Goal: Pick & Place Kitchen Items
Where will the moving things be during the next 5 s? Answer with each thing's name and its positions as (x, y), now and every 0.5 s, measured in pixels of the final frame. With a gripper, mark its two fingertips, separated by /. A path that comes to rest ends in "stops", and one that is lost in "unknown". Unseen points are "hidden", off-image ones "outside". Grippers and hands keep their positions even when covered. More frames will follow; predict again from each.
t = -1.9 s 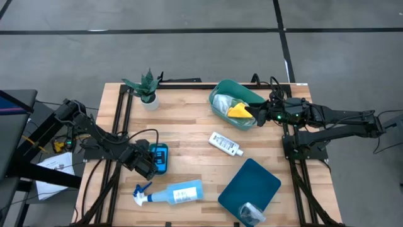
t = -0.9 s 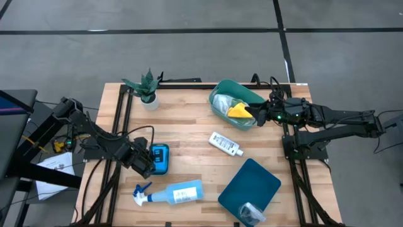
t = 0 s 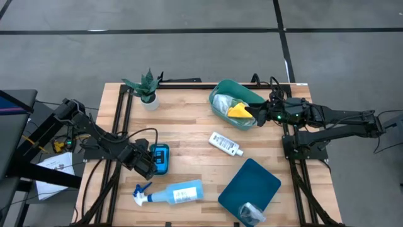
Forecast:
robot's left gripper: (154, 158)/(154, 158) (153, 159)/(155, 158) (151, 159)/(157, 158) (152, 156)/(158, 156) (156, 153)/(161, 154) (164, 149)/(168, 151) (174, 145)/(176, 150) (178, 135)/(179, 141) (175, 166)/(172, 174) (145, 193)/(145, 199) (121, 201)/(128, 204)

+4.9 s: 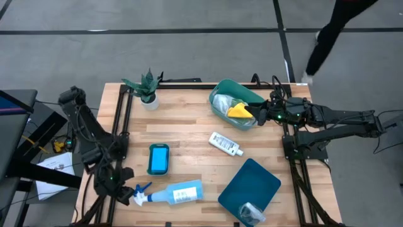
blue spray bottle: (174, 193) (174, 193) (174, 193) (174, 193) (187, 192) (192, 190) stops
robot's left gripper: (123, 202)/(128, 205) (126, 200)/(132, 203) (126, 201)/(131, 204) (125, 197)/(128, 200) (140, 192)/(143, 193) (139, 194)/(142, 196) (145, 200)/(150, 201) (150, 203)/(157, 205) (159, 198)/(164, 199) stops

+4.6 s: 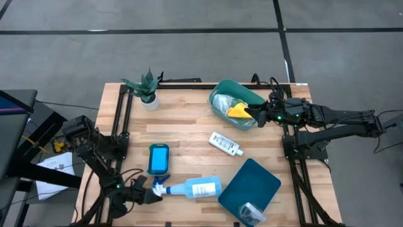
robot's left gripper: (158, 200)/(162, 199) (162, 198)/(164, 197) (161, 201)/(163, 200) (160, 201)/(163, 201) (162, 195)/(165, 194) (160, 198)/(163, 198) (151, 201)/(154, 200) (148, 195)/(146, 196) (167, 152)/(167, 161) (169, 178)/(167, 189) (169, 183)/(167, 194)

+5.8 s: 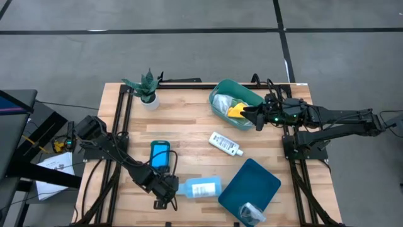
blue spray bottle: (193, 188) (181, 192) (165, 198) (152, 204) (140, 199) (128, 195) (120, 193) stops
robot's left gripper: (169, 189)/(168, 195) (159, 192)/(159, 198) (140, 196)/(140, 202) (133, 201)/(135, 206) (124, 197)/(128, 199) (114, 197)/(120, 198) (108, 194)/(115, 195) (106, 196)/(117, 198) (109, 193)/(123, 196) (106, 188)/(120, 192) (122, 180)/(136, 180)

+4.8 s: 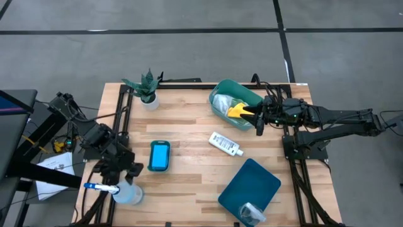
robot's left gripper: (116, 184)/(130, 185) (140, 174)/(150, 175) (186, 128)/(173, 128) (184, 122)/(172, 133) (148, 158)/(143, 168) (114, 182)/(110, 194) (108, 189)/(103, 204) (114, 190)/(109, 205) (113, 179)/(111, 193) (105, 182)/(104, 196) (103, 185)/(103, 193)

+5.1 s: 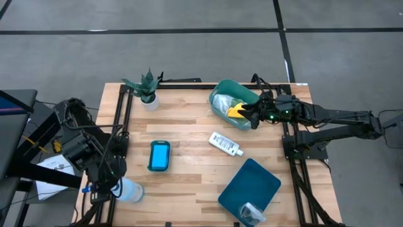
blue spray bottle: (122, 190) (150, 188) (178, 186) (184, 172) (190, 157) (186, 163) (188, 168) stops
robot's left gripper: (104, 186)/(104, 191) (124, 184)/(124, 187) (154, 179)/(155, 182) (171, 164)/(172, 166) (174, 152)/(176, 154) (178, 151)/(181, 155) (184, 150)/(189, 155) (189, 144)/(193, 149) (196, 126)/(187, 134) (146, 148)/(134, 158) (141, 169)/(134, 178)
robot's right gripper: (238, 111)/(241, 107) (238, 111)/(241, 107) (237, 114)/(240, 110) (237, 118)/(239, 113) (237, 118)/(239, 113) (237, 120)/(239, 114) (237, 120)/(238, 115) (236, 120)/(237, 114) (235, 121)/(234, 115) (214, 137)/(213, 130) (190, 142)/(192, 133)

